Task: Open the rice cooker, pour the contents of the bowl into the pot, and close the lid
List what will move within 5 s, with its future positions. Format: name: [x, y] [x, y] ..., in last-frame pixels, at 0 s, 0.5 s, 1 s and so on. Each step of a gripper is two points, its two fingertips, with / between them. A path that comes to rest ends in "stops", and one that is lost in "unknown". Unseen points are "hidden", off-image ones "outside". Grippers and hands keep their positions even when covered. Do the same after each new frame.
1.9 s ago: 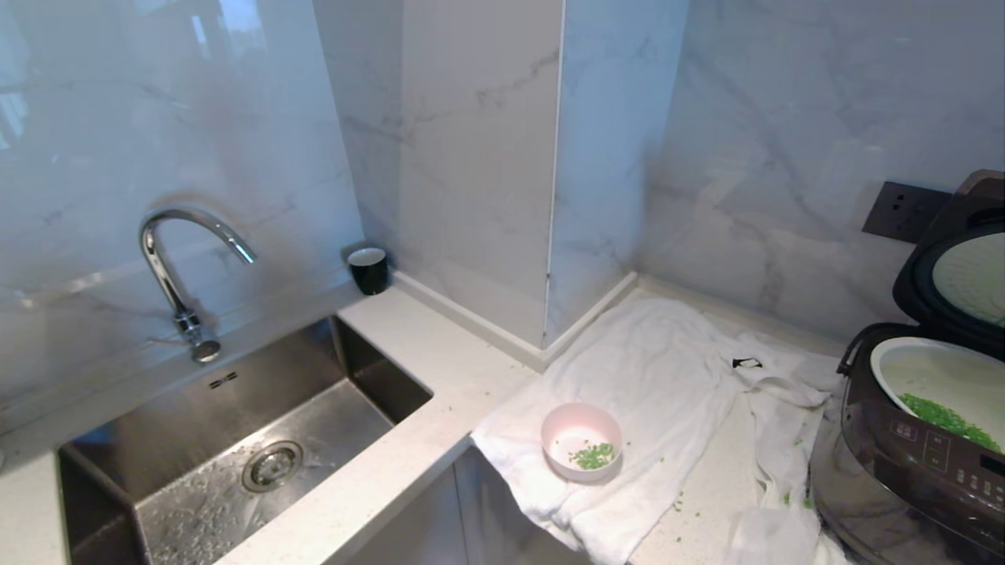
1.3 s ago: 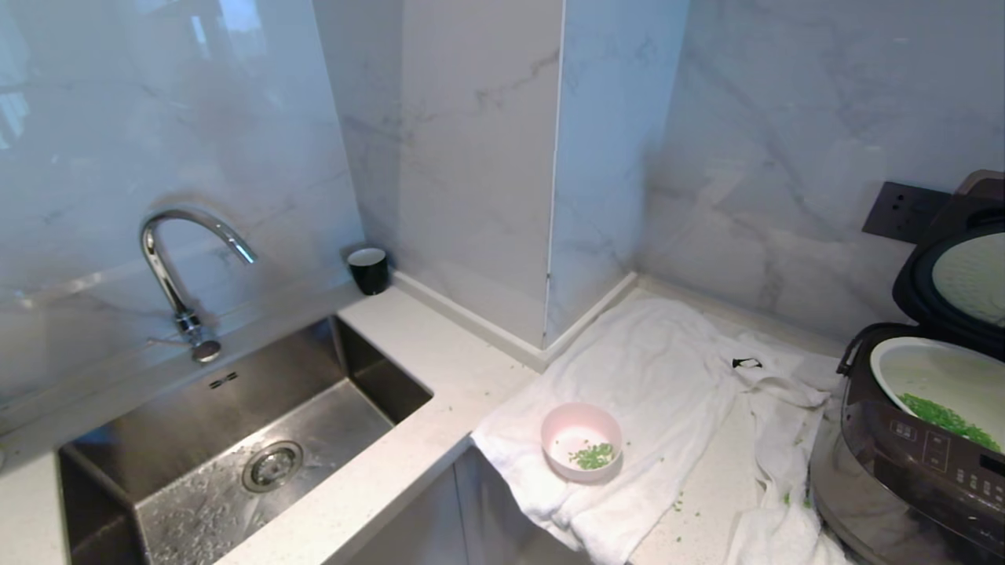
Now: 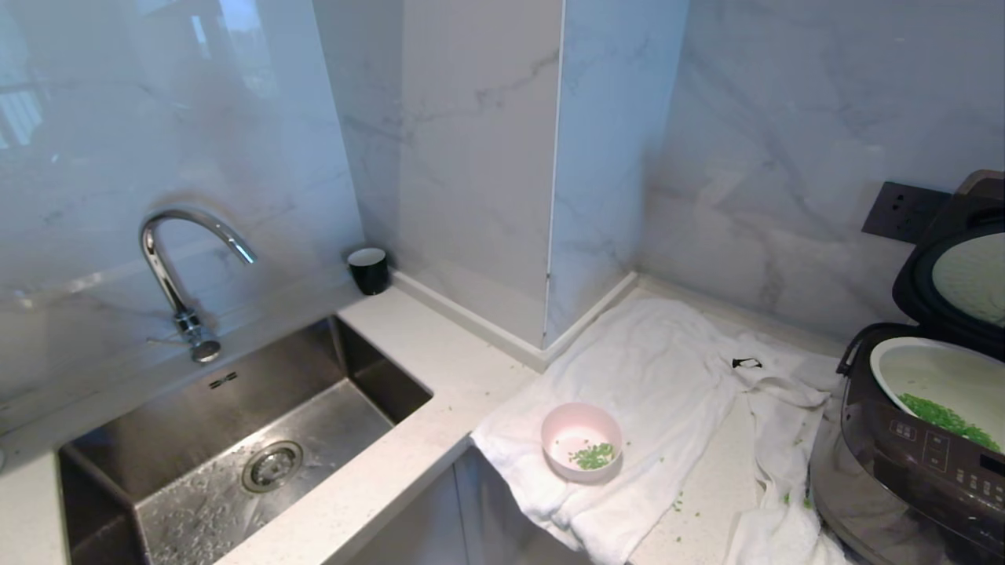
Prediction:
robot's left gripper: outside outside [90, 428]/[94, 427] [177, 337]/[180, 336] [161, 352]/[163, 351] [179, 354]/[182, 353] [167, 360]/[194, 350] [153, 364]/[206, 341] [146, 361]/[205, 330] [153, 362]/[192, 340] [168, 350]/[170, 349]

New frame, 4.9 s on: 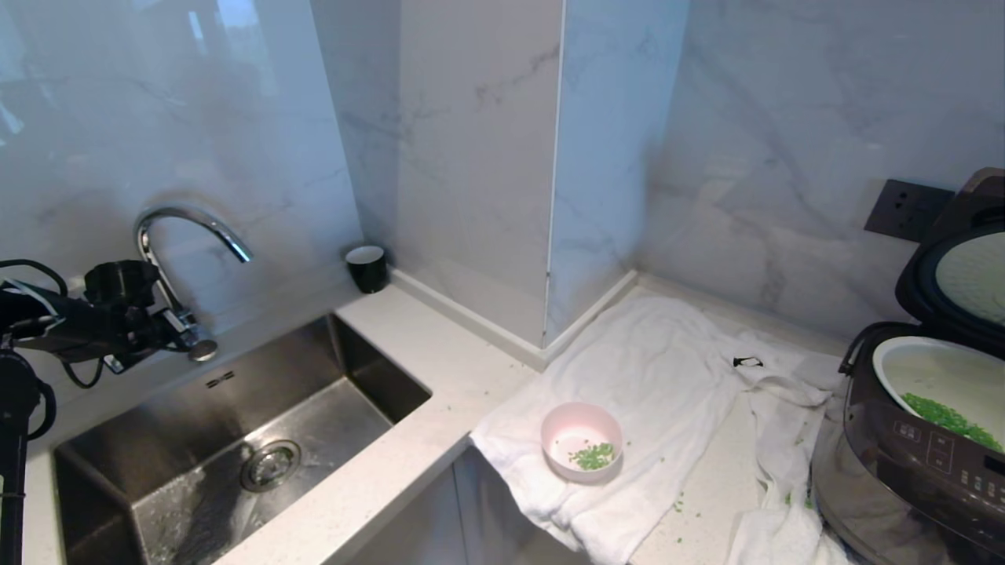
robot's left gripper: [168, 350]/[170, 349] [167, 350]/[169, 349] [165, 352]/[167, 351] [169, 352]/[170, 351] [172, 354]/[174, 353] [152, 354]/[170, 344] [149, 359]/[195, 333] [153, 362]/[192, 340] [173, 353]/[176, 351] stops

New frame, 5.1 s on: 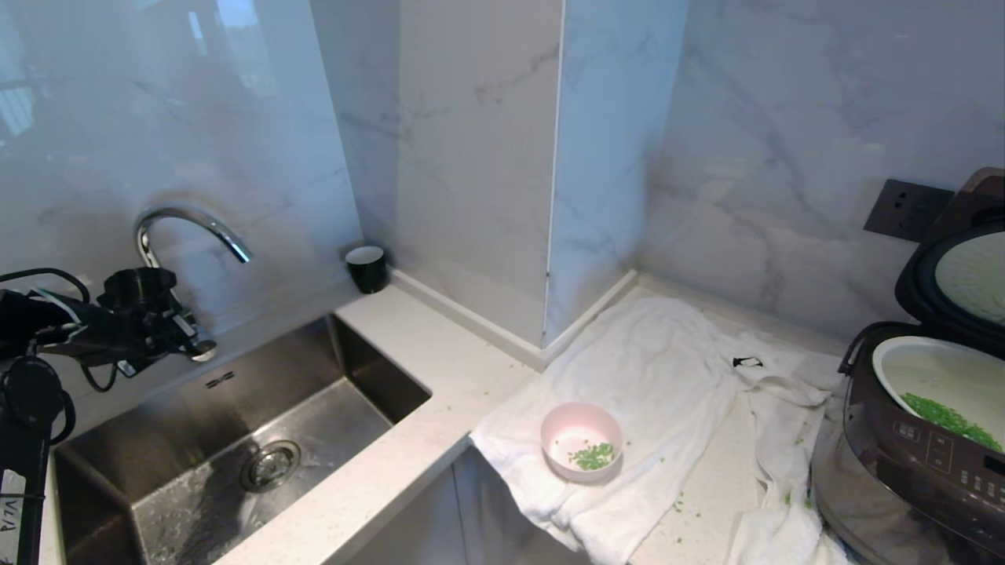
robot's left gripper: [175, 355]/[177, 354] [181, 357]/[183, 356] [181, 361]/[183, 360] [166, 355]/[168, 354] [157, 331]/[159, 330] [151, 323]/[153, 322] [169, 334]/[171, 334] [173, 336]/[174, 335] [175, 336]/[177, 335] stops

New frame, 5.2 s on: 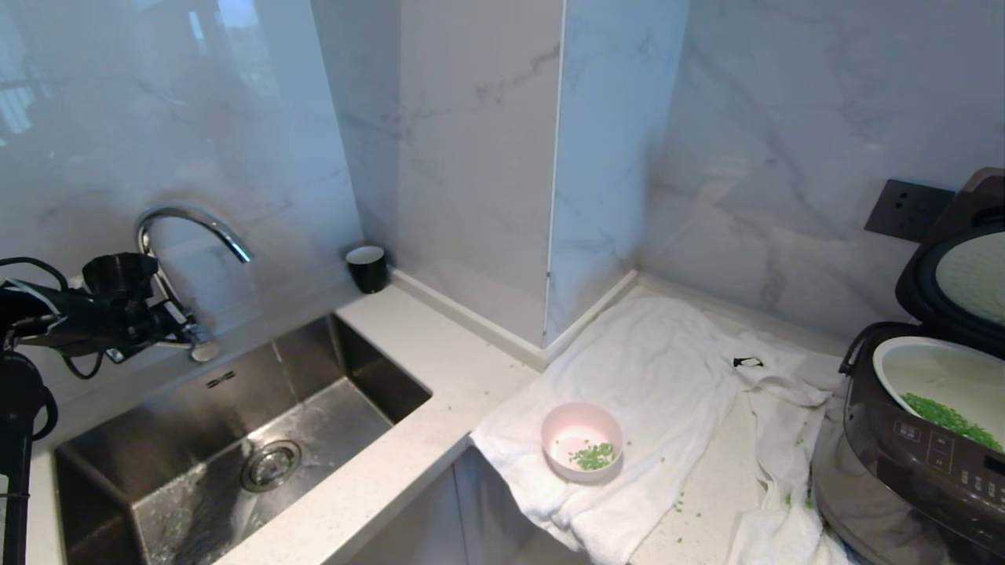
robot's left gripper: [180, 337]/[181, 336] [139, 327]/[141, 326] [141, 328]/[142, 327] [157, 351]/[160, 350] [144, 341]/[147, 341] [107, 420]/[109, 420] outside outside outside outside outside

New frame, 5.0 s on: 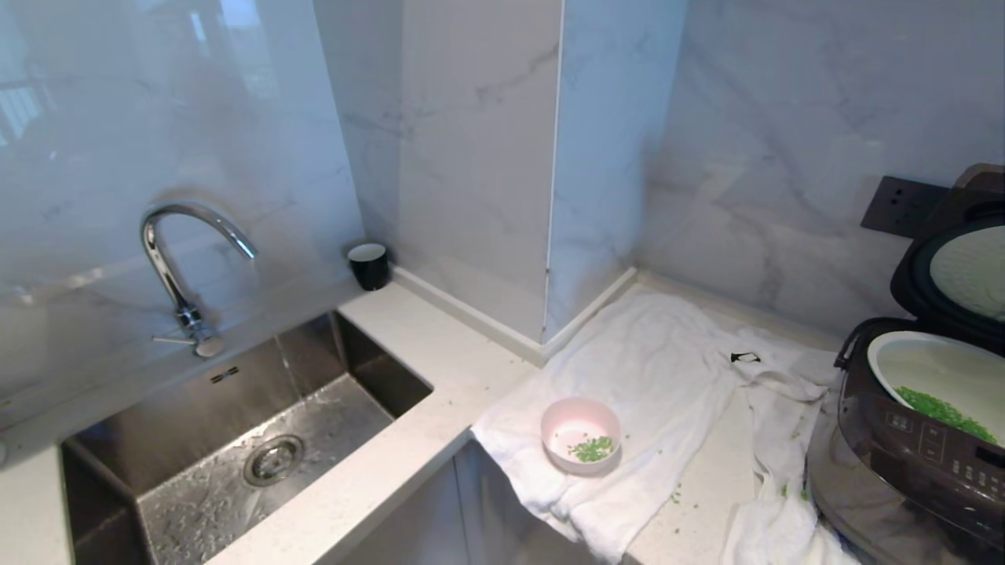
chrome faucet handle: [203, 345] [228, 317] [249, 294] [278, 279] [367, 267] [518, 256] [650, 257] [702, 264] [683, 264] [665, 268] [657, 276]

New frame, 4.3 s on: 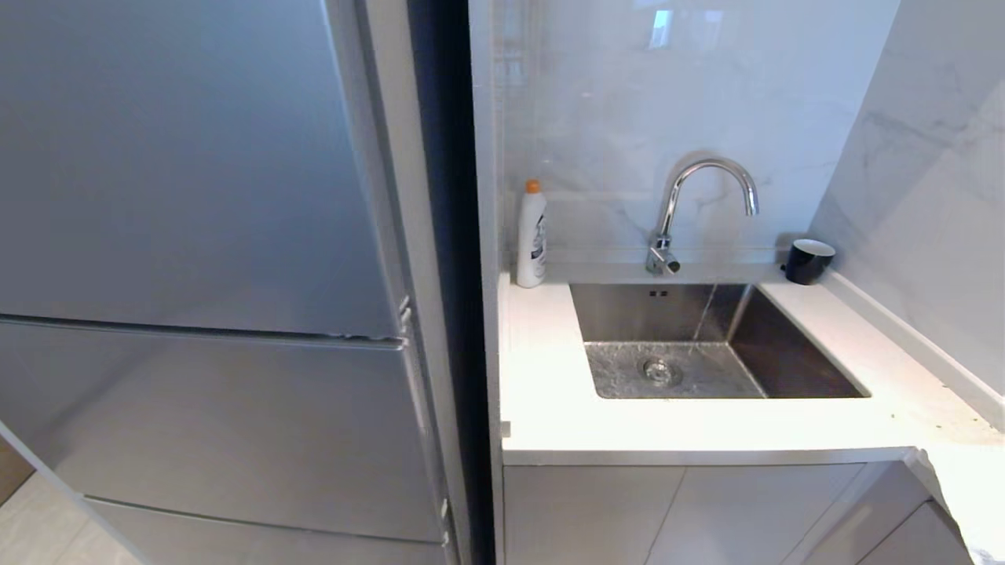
chrome faucet handle: [669, 264] [661, 272] [653, 280] [649, 289] stops

